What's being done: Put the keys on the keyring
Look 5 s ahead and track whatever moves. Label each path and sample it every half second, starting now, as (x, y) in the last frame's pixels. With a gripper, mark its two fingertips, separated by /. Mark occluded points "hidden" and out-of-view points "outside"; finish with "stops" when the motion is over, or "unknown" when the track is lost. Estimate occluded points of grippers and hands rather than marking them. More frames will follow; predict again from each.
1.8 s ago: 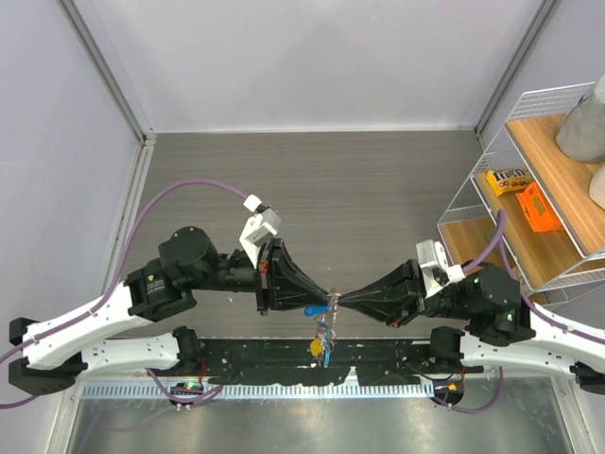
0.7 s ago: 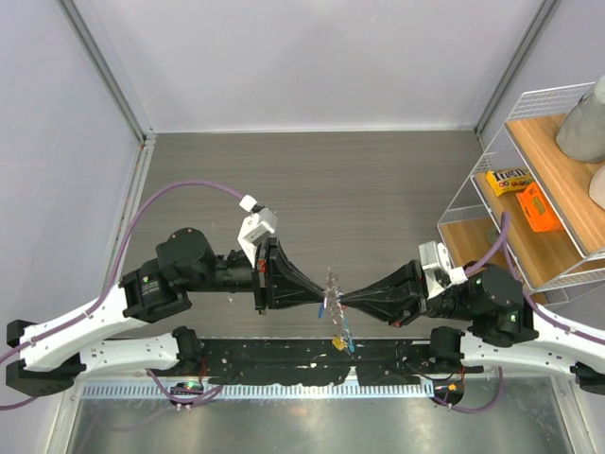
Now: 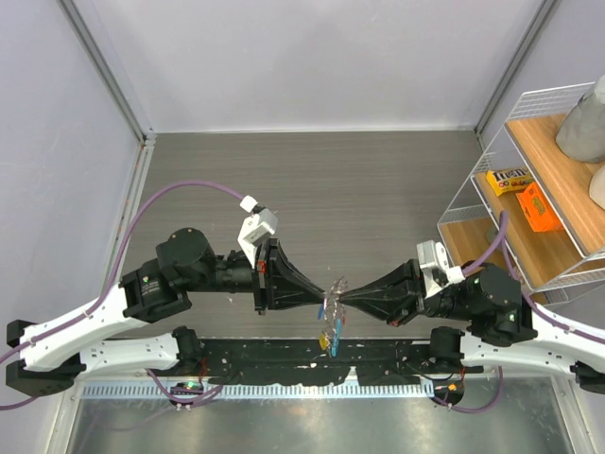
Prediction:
metal keyring holder with teal handle and tagged keys: (334, 317) (328, 323) (335, 311) (337, 307) (340, 303) (336, 301) (331, 300) (332, 300) (331, 299) (329, 301) (324, 308)
key with blue tag: (321, 309) (318, 309) (322, 310) (320, 305) (317, 299) (315, 292) (315, 285) (316, 285) (316, 285) (313, 287) (309, 294)
robot's left gripper: (323, 296)/(323, 296) (323, 296)/(323, 296) (323, 296)/(323, 296) (321, 292)/(321, 292) (319, 290)/(319, 290) (316, 282)/(316, 282) (316, 275)/(316, 275) (317, 274)/(317, 274) (316, 274)/(316, 274) (313, 277)/(313, 277) (313, 281)/(313, 281)
robot's right gripper: (337, 296)/(337, 296) (334, 297)/(334, 297) (335, 297)/(335, 297) (336, 299)/(336, 299) (339, 286)/(339, 285) (332, 276)/(332, 275) (331, 275)/(331, 275) (327, 277)/(327, 277) (329, 278)/(329, 278) (329, 277)/(329, 276) (322, 285)/(322, 285)

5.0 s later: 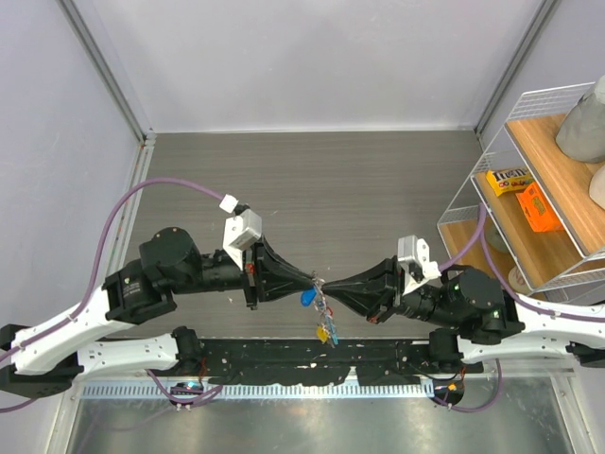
metal keyring holder with teal handle and tagged keys: (323, 308) (317, 305) (316, 309) (319, 305) (318, 306) (318, 314) (310, 309) (301, 299) (305, 291) (308, 286) (318, 281)
key with blue tag: (308, 295) (305, 296) (304, 295) (308, 295) (304, 297) (300, 299) (297, 299) (300, 289) (299, 287) (300, 293) (314, 287)
robot's left gripper: (313, 281)/(313, 281) (310, 283)/(310, 283) (310, 283)/(310, 283) (309, 283)/(309, 283) (309, 285)/(309, 285) (310, 288)/(310, 288) (308, 287)/(308, 287) (308, 282)/(308, 282) (310, 281)/(310, 281) (311, 281)/(311, 283) (311, 282)/(310, 298)
robot's right gripper: (322, 286)/(322, 286) (321, 287)/(321, 286) (321, 287)/(321, 286) (323, 287)/(323, 287) (320, 290)/(320, 289) (320, 289)/(320, 289) (311, 289)/(311, 289) (302, 283)/(302, 283) (308, 275)/(309, 275) (311, 271)/(311, 270) (314, 270)/(314, 270)

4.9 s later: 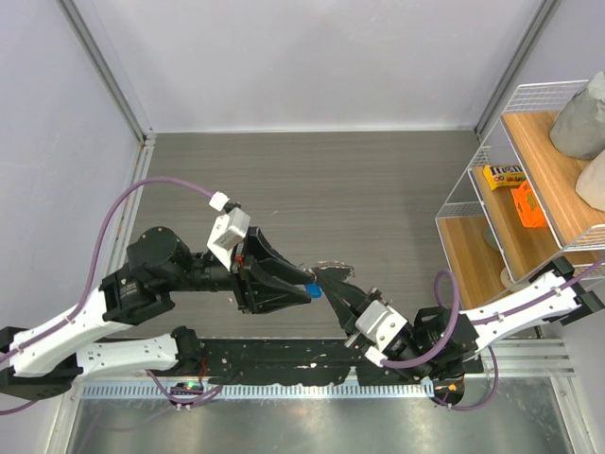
metal keyring holder with teal handle and tagged keys: (318, 282) (319, 273) (326, 286) (322, 307) (330, 305) (322, 321) (321, 327) (321, 325) (320, 323) (322, 325) (331, 325)
key with blue tag: (313, 288) (327, 277) (348, 286) (341, 311) (344, 317) (340, 324) (338, 326) (338, 325) (336, 325) (334, 324) (325, 313)
robot's left gripper: (312, 283)/(311, 297) (300, 285)/(297, 307) (297, 278)/(294, 301) (304, 282)/(298, 307) (317, 289)/(309, 313) (326, 289)/(320, 310) (330, 298)/(329, 302) (330, 300)/(330, 300) (328, 298)/(328, 298) stops
robot's right gripper: (313, 270)/(313, 270) (330, 259)/(330, 258) (345, 265)/(345, 264) (337, 292)/(337, 291) (337, 298)/(337, 297) (332, 303)/(332, 302) (328, 306)/(328, 305) (328, 306)/(328, 305) (327, 305)/(327, 305) (328, 307)/(328, 302) (340, 305)/(341, 293)

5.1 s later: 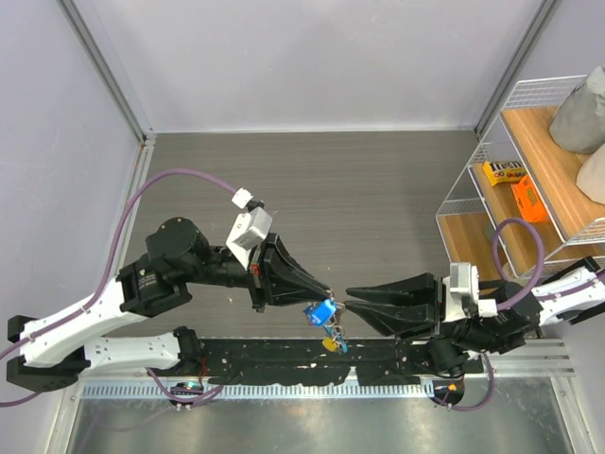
metal keyring holder with teal handle and tagged keys: (332, 324) (328, 324) (325, 327) (324, 330) (306, 339) (302, 336) (306, 338) (310, 341) (313, 343) stops
key with blue tag: (323, 311) (321, 320) (316, 320) (312, 321) (300, 323) (302, 318) (302, 319) (306, 323) (294, 330) (292, 329) (296, 336)
robot's left gripper: (328, 293)/(328, 293) (323, 295)/(323, 295) (321, 297)/(321, 297) (320, 301)/(320, 301) (301, 307)/(301, 307) (292, 307)/(292, 307) (298, 309)/(298, 309) (303, 312)/(303, 312) stops
robot's right gripper: (344, 301)/(346, 290) (346, 293)/(348, 281) (334, 303)/(337, 290) (324, 312)/(327, 297) (303, 306)/(307, 293) (315, 305)/(319, 289) (306, 324)/(310, 304) (309, 325)/(312, 308) (312, 322)/(314, 309) (311, 322)/(313, 310) (310, 316)/(310, 315)

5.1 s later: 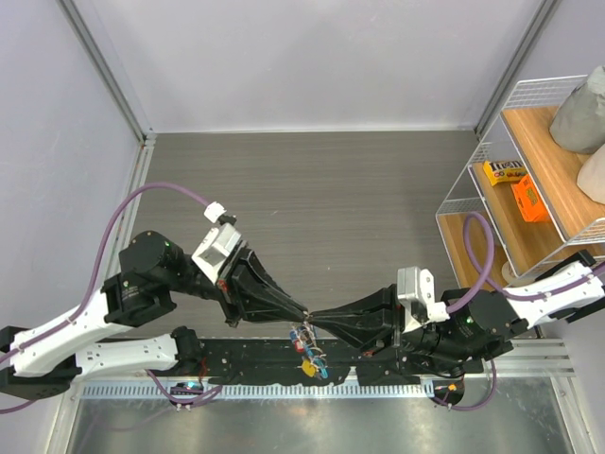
metal keyring holder with teal handle and tagged keys: (311, 347) (308, 336) (312, 341) (308, 344) (303, 346) (292, 350) (283, 353) (281, 354) (284, 349) (289, 351) (291, 346)
key with blue tag: (297, 338) (314, 332) (319, 335) (318, 337) (312, 340) (303, 345) (298, 346) (298, 344) (296, 343) (300, 341) (301, 334)
robot's left gripper: (304, 315)/(304, 315) (292, 304)/(286, 323) (300, 308)/(296, 326) (300, 314)/(296, 327) (298, 324)/(296, 331) (292, 322)/(288, 337) (292, 323)/(288, 336) (294, 327)/(291, 334) (293, 329)/(292, 333) (294, 332)/(294, 332) (294, 324)/(294, 324)
robot's right gripper: (309, 316)/(309, 316) (311, 318)/(311, 317) (317, 321)/(317, 320) (315, 325)/(316, 325) (310, 324)/(310, 324) (296, 335)/(296, 334) (294, 331)/(294, 331) (292, 330)/(293, 329) (293, 329)/(293, 328) (295, 327)/(295, 327) (302, 324)/(305, 311)

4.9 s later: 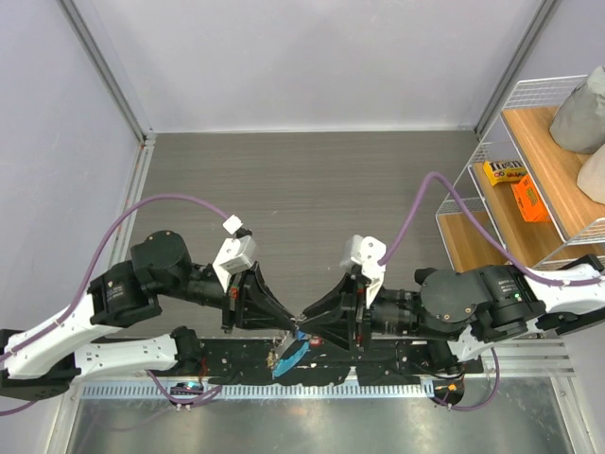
metal keyring holder with teal handle and tagged keys: (291, 346) (290, 344) (288, 341) (288, 340) (287, 339) (285, 339) (280, 339) (274, 340) stops
key with blue tag: (301, 334) (300, 332) (294, 332) (289, 336) (288, 338) (289, 335) (287, 333) (283, 331) (285, 325) (282, 324) (280, 324)
robot's left gripper: (294, 324)/(294, 324) (292, 323)/(292, 323) (288, 323)/(288, 323) (287, 322)/(287, 322) (286, 323)/(286, 323) (285, 321)/(285, 321) (280, 320)/(280, 320) (277, 316)/(277, 316) stops
robot's right gripper: (300, 325)/(303, 312) (302, 324)/(306, 310) (295, 327)/(299, 314) (291, 328)/(293, 320) (292, 324)/(292, 324) (292, 326)/(292, 326) (290, 329)/(290, 328) (285, 336)/(286, 332) (288, 335)/(290, 322) (281, 329)/(283, 316) (279, 329)/(281, 314)

